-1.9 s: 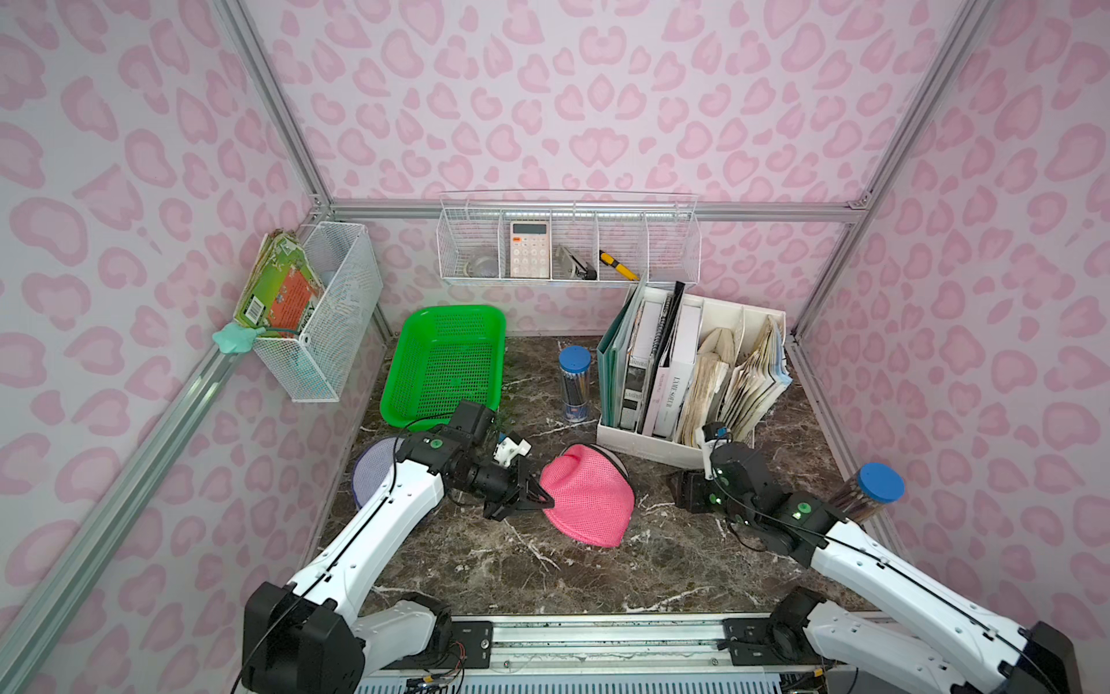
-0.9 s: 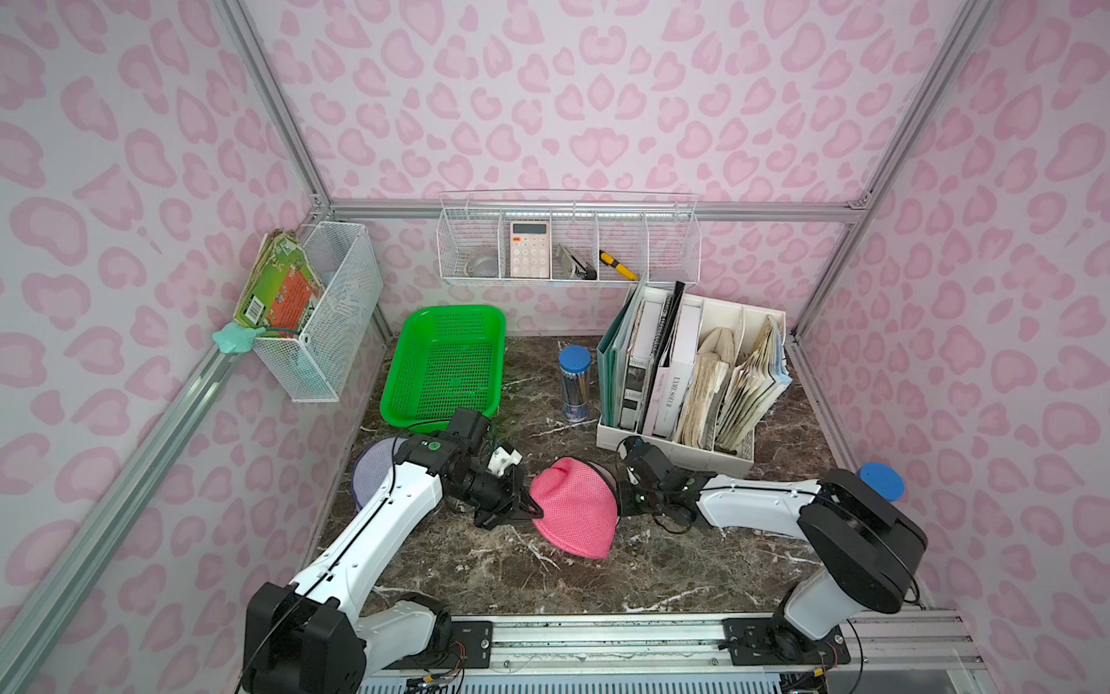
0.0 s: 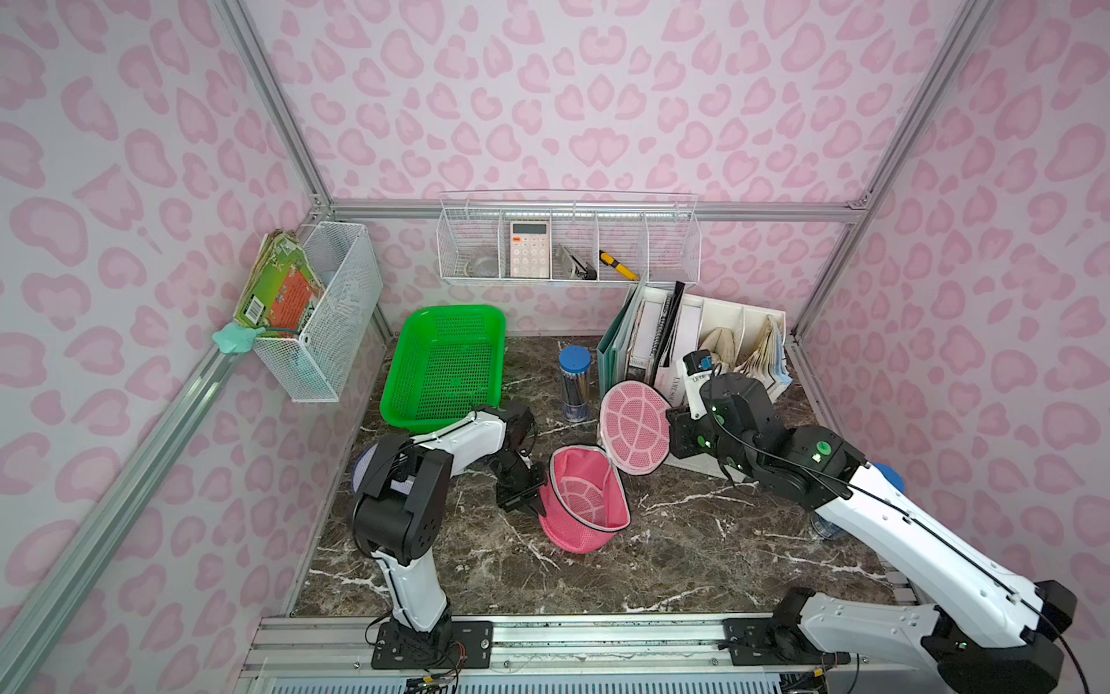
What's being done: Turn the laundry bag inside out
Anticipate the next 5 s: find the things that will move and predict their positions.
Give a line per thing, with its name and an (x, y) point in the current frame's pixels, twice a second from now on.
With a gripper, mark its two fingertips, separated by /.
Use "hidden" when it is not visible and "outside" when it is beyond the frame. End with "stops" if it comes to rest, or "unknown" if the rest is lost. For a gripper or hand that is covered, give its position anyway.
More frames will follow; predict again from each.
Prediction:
pink mesh laundry bag: (600, 474) (597, 470) (592, 477) (590, 481) (590, 481) (590, 482) (574, 482) (568, 482) (578, 469) stops
robot's left gripper: (542, 517)/(544, 516) (544, 526)/(546, 525) (522, 498)/(542, 489) (540, 468)/(553, 453) (564, 459)/(572, 442) (572, 462)/(574, 459) (577, 446)/(578, 445) (580, 435)/(581, 434) (585, 432)/(586, 431) (591, 437)/(592, 436) (591, 438)/(592, 437)
robot's right gripper: (668, 412)/(670, 412) (656, 398)/(657, 398) (656, 427)/(658, 427) (651, 429)/(653, 428) (651, 430)/(653, 429) (650, 431)/(652, 430) (605, 452)/(606, 450) (560, 479)/(573, 465) (621, 462)/(636, 456) (597, 469)/(608, 467) (592, 472)/(597, 472)

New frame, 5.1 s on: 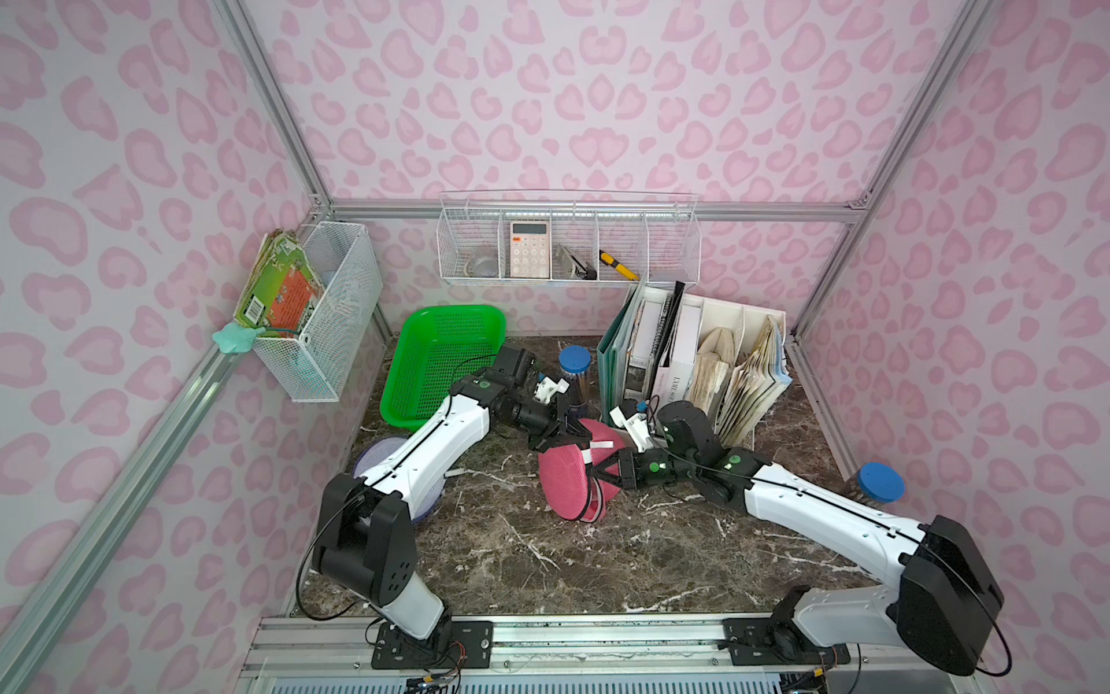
robot's left gripper: (591, 438)/(592, 437) (591, 439)/(592, 438) (594, 439)/(595, 438) (593, 442)/(594, 441) (593, 443)/(595, 442) (594, 443)/(595, 443) (591, 441)/(592, 440) (559, 426)/(560, 425) (539, 441)/(558, 420) (560, 480)/(581, 465) (579, 470)/(581, 468)
robot's right gripper: (592, 472)/(597, 471) (587, 472)/(594, 471) (589, 464)/(600, 464) (591, 474)/(601, 474) (591, 469)/(595, 469) (589, 474)/(594, 474) (595, 476)/(595, 476) (608, 490)/(609, 490) (599, 483)/(600, 483) stops

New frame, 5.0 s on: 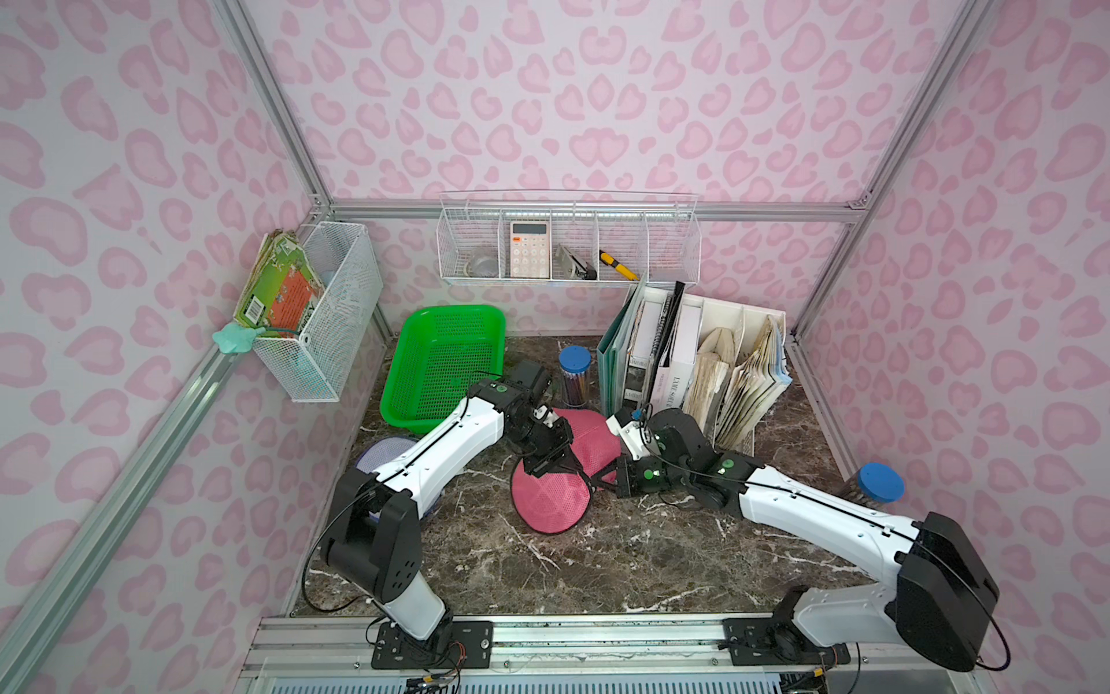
pink mesh laundry bag: (567, 472) (571, 458) (581, 456) (583, 455) (586, 456) (585, 455) (579, 453) (579, 451) (578, 451) (582, 449) (588, 446)
robot's left gripper: (579, 470)/(581, 468) (546, 448)/(547, 446) (554, 448)/(558, 443) (565, 475)/(588, 457) (573, 478)/(584, 473) (579, 471)/(583, 468) (583, 467)/(587, 464) (585, 466)/(588, 463) (586, 464)/(589, 461) (584, 462)/(587, 459) (576, 453)/(578, 450)
robot's right gripper: (592, 481)/(592, 481) (607, 478)/(608, 478) (601, 483)/(601, 483) (603, 484)/(604, 484) (599, 508)/(608, 505) (594, 508)/(605, 506) (589, 500)/(599, 500) (588, 492)/(598, 492) (590, 488)/(597, 488) (597, 486)/(597, 486) (606, 490)/(606, 490)

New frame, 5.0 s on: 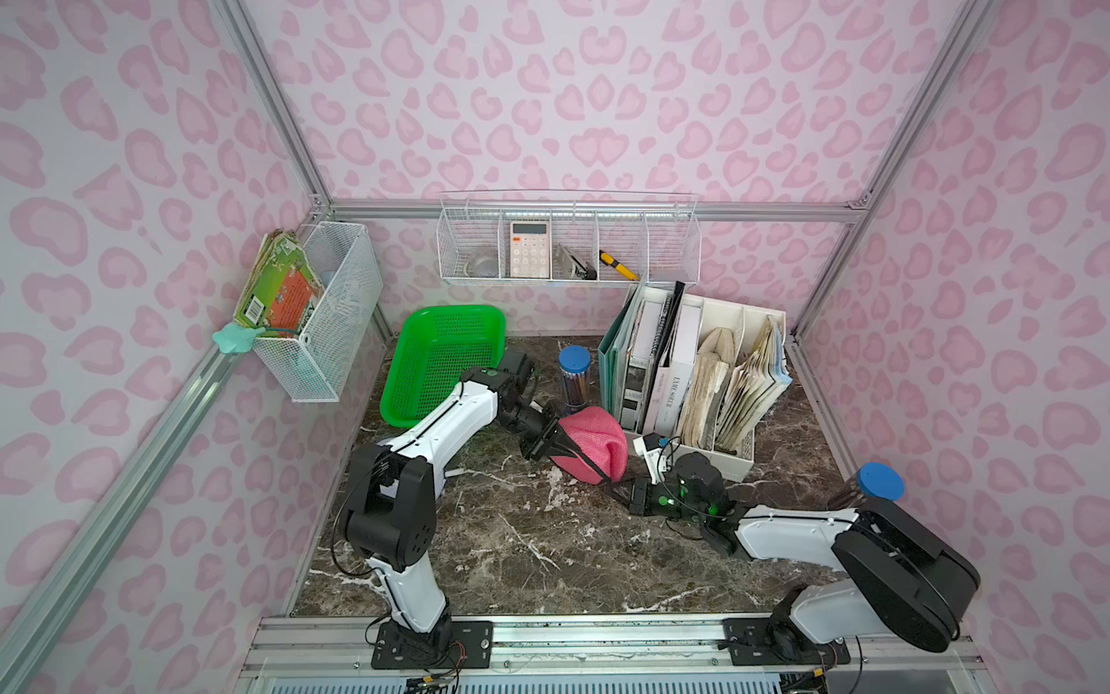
pink mesh laundry bag: (588, 446) (586, 451) (585, 451) (572, 459) (569, 462) (564, 467) (566, 465) (566, 462) (559, 463) stops
robot's left gripper: (577, 452)/(579, 449) (574, 463)/(592, 447) (585, 471)/(594, 466) (578, 458)/(579, 456) (564, 453)/(567, 447) (573, 476)/(592, 465) (580, 475)/(580, 475) (553, 455)/(554, 453) (557, 468)/(575, 451) (570, 475)/(571, 475) (548, 454)/(549, 452)
robot's right gripper: (605, 490)/(606, 490) (600, 486)/(600, 486) (592, 489)/(592, 489) (601, 497)/(602, 497) (601, 496)/(601, 496) (588, 488)/(588, 488) (587, 491)/(588, 491) (604, 505)/(605, 505) (586, 495)/(586, 495) (576, 495)/(576, 495) (591, 506)/(592, 506)

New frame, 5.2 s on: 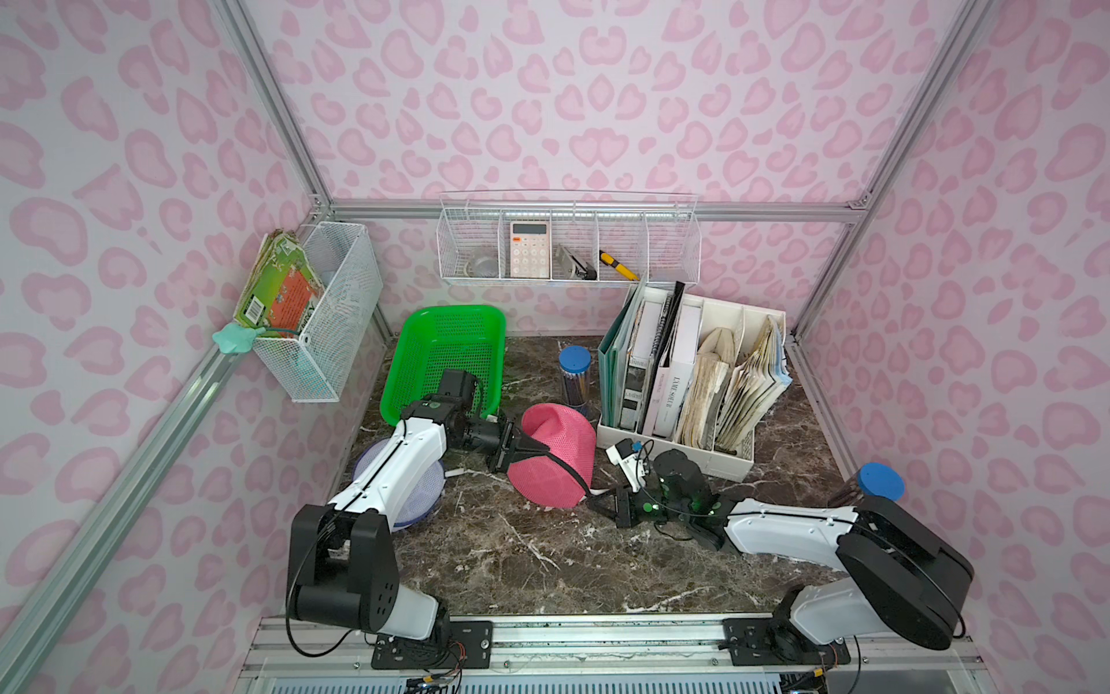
pink mesh laundry bag: (552, 456) (541, 441) (545, 457) (554, 453) (530, 459) (510, 468) (524, 472) (517, 473) stops
robot's left gripper: (547, 450)/(547, 447) (547, 435)/(548, 433) (551, 451)/(552, 449) (546, 446)/(550, 439) (481, 427)/(513, 391) (465, 438)/(499, 404) (469, 438)/(502, 403) (470, 436)/(503, 401) (450, 444)/(488, 412) (431, 453)/(472, 432) (415, 432)/(459, 419)
robot's right gripper: (589, 505)/(590, 505) (585, 501)/(598, 495) (566, 470)/(582, 459) (568, 462)/(569, 460) (536, 464)/(537, 463) (520, 470)/(520, 470) (544, 458)/(551, 460) (546, 474)/(555, 475) (549, 460)/(581, 455) (660, 442)/(701, 438) (750, 444)/(801, 454)

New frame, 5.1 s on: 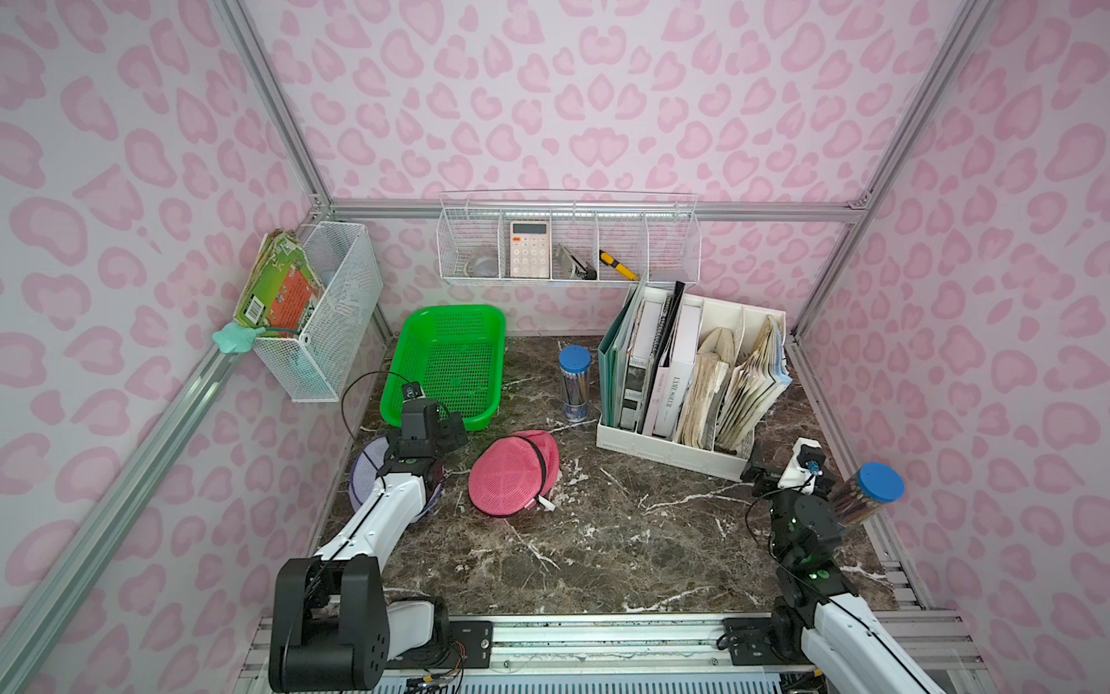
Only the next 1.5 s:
robot's right gripper: (756, 442)/(807, 453) (741, 438)/(788, 443) (736, 426)/(783, 429) (737, 421)/(784, 424)

